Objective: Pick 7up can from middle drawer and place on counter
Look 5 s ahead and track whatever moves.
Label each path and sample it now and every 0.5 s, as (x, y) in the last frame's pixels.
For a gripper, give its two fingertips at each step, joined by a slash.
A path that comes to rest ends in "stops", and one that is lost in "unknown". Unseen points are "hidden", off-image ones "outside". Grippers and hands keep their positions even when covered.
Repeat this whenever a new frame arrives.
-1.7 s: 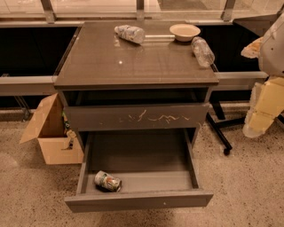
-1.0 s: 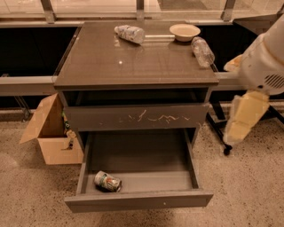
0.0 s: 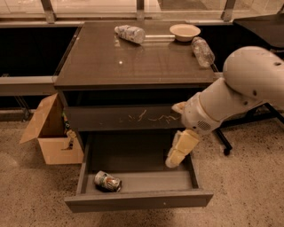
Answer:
robot gripper: (168, 165)/(173, 108) (167, 164)/(172, 108) (157, 166)/(163, 113) (143, 168)/(150, 121) (128, 171)/(137, 129) (122, 172)/(130, 132) (112, 177)/(119, 142) (104, 183)/(112, 151) (101, 188)/(110, 157) (98, 191)/(108, 161) (98, 192)/(108, 161)

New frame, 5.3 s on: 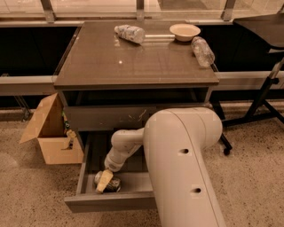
7up can: (108, 181) (105, 184) (106, 182) (109, 178) (113, 169) (116, 163) (117, 161) (115, 160) (116, 153) (116, 151) (117, 141)
robot gripper: (98, 192)/(108, 161) (99, 190)/(104, 172) (101, 187)/(104, 174) (104, 183)/(106, 171) (109, 176)/(109, 162) (114, 171)/(112, 155) (115, 169)/(113, 153) (113, 169)/(110, 151) (114, 164)/(111, 143) (115, 162)/(111, 141) (116, 153)/(111, 130)

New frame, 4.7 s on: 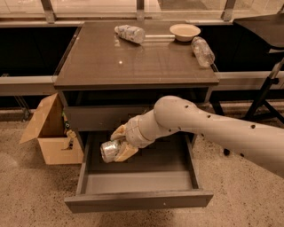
7up can: (117, 149) (117, 137) (119, 128) (122, 120) (124, 110) (127, 97) (130, 81) (132, 70) (134, 67) (136, 63) (140, 58)
robot gripper: (115, 160)/(111, 139) (116, 149)/(111, 125) (119, 141)/(112, 116) (122, 134)/(115, 108) (125, 124)/(117, 97) (127, 111)/(120, 85) (127, 95)/(122, 68) (127, 83)/(125, 56) (128, 80)/(126, 54) (129, 75)/(130, 50) (133, 68)/(135, 46)

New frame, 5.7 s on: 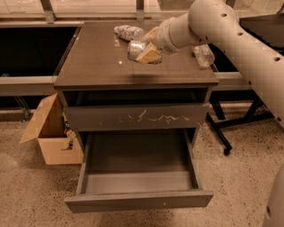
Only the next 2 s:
7up can: (145, 52) (148, 51) (152, 49) (156, 52) (160, 57)
robot gripper: (137, 60)/(142, 41) (141, 58)/(147, 39) (144, 55)/(152, 38) (147, 57)/(159, 30) (151, 61)/(173, 13)

